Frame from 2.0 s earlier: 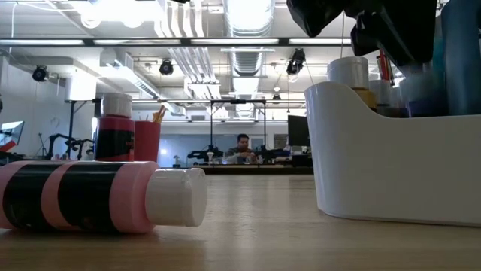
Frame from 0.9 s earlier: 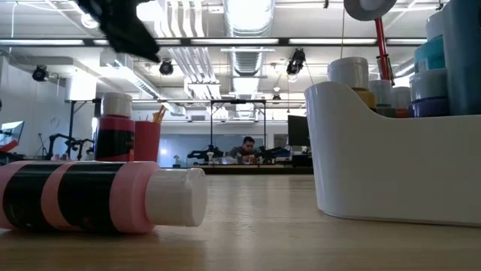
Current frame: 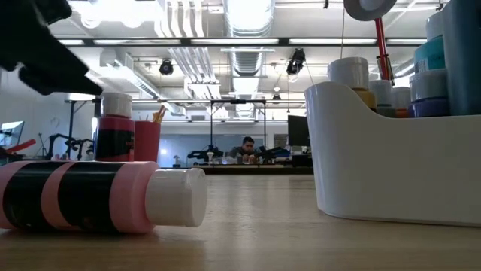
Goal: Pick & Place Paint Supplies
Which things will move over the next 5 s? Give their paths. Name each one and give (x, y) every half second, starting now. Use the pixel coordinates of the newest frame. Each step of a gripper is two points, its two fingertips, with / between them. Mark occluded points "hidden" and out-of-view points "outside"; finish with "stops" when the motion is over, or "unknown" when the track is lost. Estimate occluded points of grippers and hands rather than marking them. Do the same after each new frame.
red paint bottle with black tape: (115, 140) (115, 140) (115, 140) (115, 140) (116, 140) (111, 137) (123, 68) (169, 32) (223, 9) hidden hidden
robot's left gripper: (102, 88)/(90, 67) (57, 124)/(27, 104) (57, 161)/(24, 158) (95, 174)/(74, 181) (123, 180)/(104, 189) (125, 191)/(113, 194) (126, 119)/(112, 108) (172, 29)/(161, 15) (226, 20)/(221, 12) (269, 5)/outside outside
robot's right gripper: outside outside outside/(302, 1) (298, 2)/(302, 3) (298, 2)/(301, 3) (299, 2)/(301, 3) (297, 0)/(298, 2) outside outside outside outside

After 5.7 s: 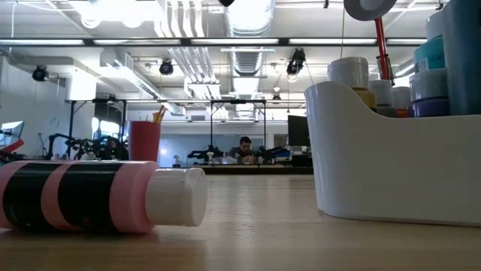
red paint bottle with black tape: hidden hidden (299, 0) (323, 0) (331, 5) (349, 21) (355, 45) (345, 65) (336, 73) (347, 76) (356, 70)
robot's left gripper: outside outside (238, 34)/(236, 21) (211, 20)/outside (204, 11)/outside (204, 8)/outside (205, 2)/outside stops
robot's right gripper: outside outside outside outside outside outside outside/(333, 15) (339, 35)/(328, 46) (323, 53)/(313, 65) (338, 53)/(326, 64) (341, 32)/(330, 45)

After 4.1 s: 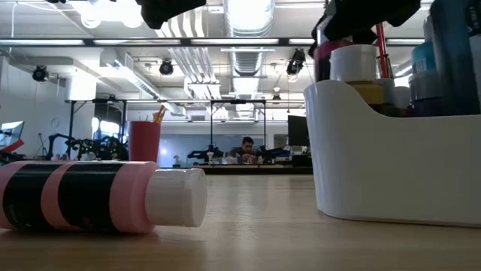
red paint bottle with black tape: (336, 75) (350, 77) (354, 61) (345, 49) (341, 74) (339, 90) (336, 106) hidden hidden hidden hidden
yellow paint bottle: (356, 124) (356, 129) (354, 131) stops
robot's left gripper: (205, 2)/outside (205, 3)/outside (205, 3)/outside (205, 3)/outside (205, 3)/outside (205, 3)/outside (205, 5)/outside (205, 5)/outside (205, 5)/outside (198, 33)/(192, 9) (165, 54)/(140, 23)
robot's right gripper: (322, 51)/(312, 63) (341, 53)/(329, 64) (341, 23)/(329, 37) (330, 5)/(320, 22) (322, 38)/(315, 50) (319, 51)/(314, 62) (318, 75)/(315, 84) (317, 80)/(314, 89) (319, 76)/(312, 93) outside/(298, 4) outside

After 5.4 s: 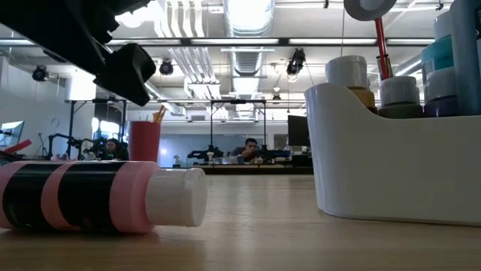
pink paint bottle with black tape: (95, 196) (95, 196) (98, 196) (119, 191) (179, 69) hidden hidden hidden hidden hidden hidden
robot's left gripper: (141, 98)/(100, 66) (126, 127)/(58, 91) (93, 203)/(17, 213) (86, 203)/(55, 206) (177, 66)/(165, 54) outside outside outside outside outside outside

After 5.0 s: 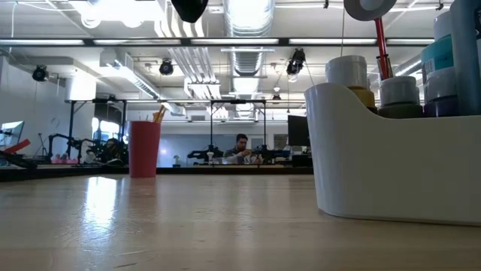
pink paint bottle with black tape: hidden hidden hidden (376, 0) (404, 13) (410, 43) (409, 69) (409, 90) (410, 110) (411, 117) (412, 125)
robot's left gripper: outside (230, 5)/outside (189, 38)/(193, 11) (182, 34)/(185, 7) (183, 34)/(184, 6) (183, 34)/(184, 5) (183, 34)/(184, 5) (183, 34)/(184, 5) (183, 34)/(184, 5) (183, 33)/(184, 2) outside
robot's right gripper: outside outside outside outside outside outside/(393, 10) (403, 40)/(388, 54) (405, 63)/(390, 75) (402, 63)/(386, 76) (412, 46)/(386, 69) outside

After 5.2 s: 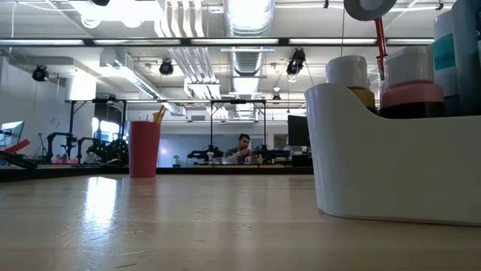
robot's left gripper: outside outside outside (103, 34)/(102, 34) (112, 69)/(111, 68) (114, 75)/(112, 75) stops
robot's right gripper: outside outside (359, 4)/(359, 4) (378, 16)/(378, 16) (374, 60)/(374, 60) (376, 82)/(376, 83) (375, 85)/(375, 85) (375, 92)/(375, 92) stops

